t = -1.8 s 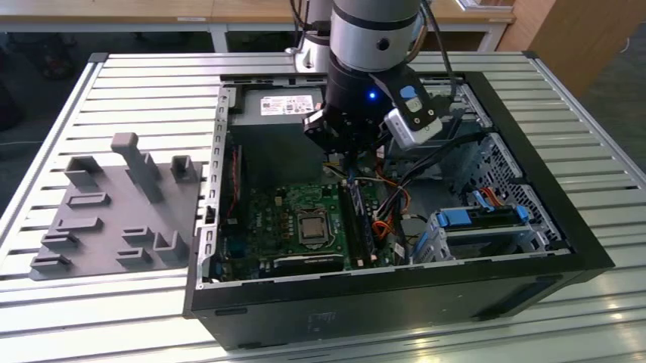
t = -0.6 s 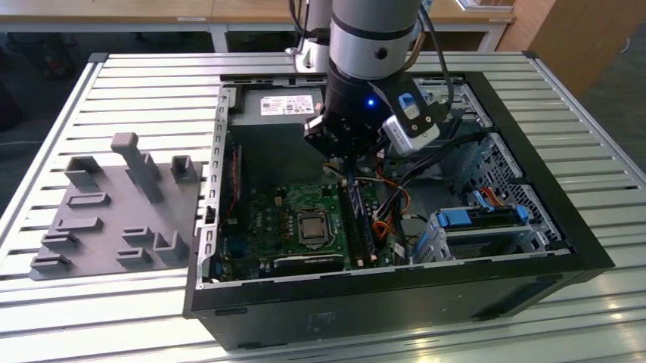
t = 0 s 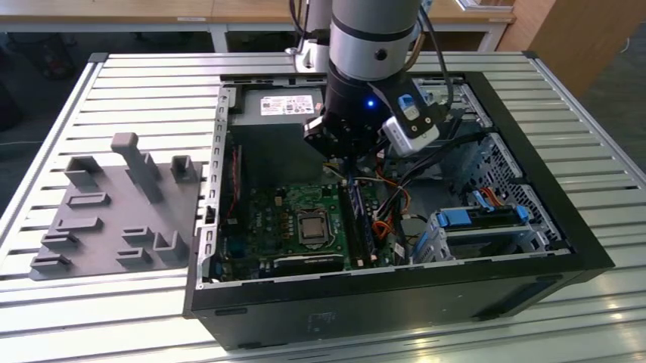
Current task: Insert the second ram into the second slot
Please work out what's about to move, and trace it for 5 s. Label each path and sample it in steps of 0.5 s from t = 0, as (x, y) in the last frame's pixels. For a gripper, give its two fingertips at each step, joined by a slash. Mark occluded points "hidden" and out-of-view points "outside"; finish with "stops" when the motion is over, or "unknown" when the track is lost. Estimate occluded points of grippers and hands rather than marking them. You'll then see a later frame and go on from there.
dark RAM stick: (350, 187) (350, 189) (349, 190) (349, 191) (349, 191) (349, 192) (348, 194) (347, 195) (347, 197) stops
gripper: (350, 171)/(347, 171) (349, 173)/(347, 174) (349, 174)/(347, 174) (349, 175)/(347, 175) (349, 175)/(347, 176) (349, 177)/(346, 177) (349, 178)/(346, 178) (349, 179)/(347, 179) (349, 181)/(346, 181) stops

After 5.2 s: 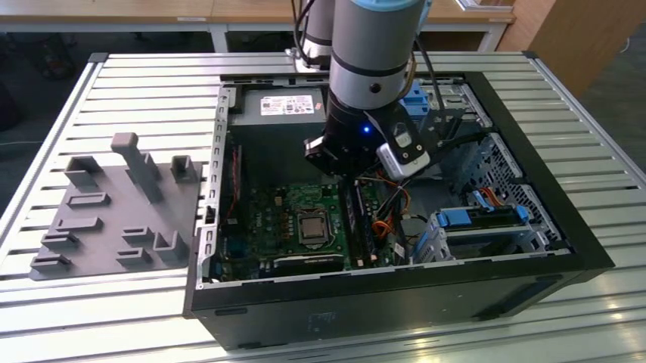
dark RAM stick: (348, 202) (349, 203) (350, 204) (350, 206) (351, 208) (351, 210) (351, 211) stops
gripper: (349, 186)/(347, 186) (350, 187)/(347, 187) (351, 188)/(349, 189) (351, 190)/(349, 191) (351, 192)/(348, 192) (352, 196)/(349, 196) (352, 199)/(349, 199) stops

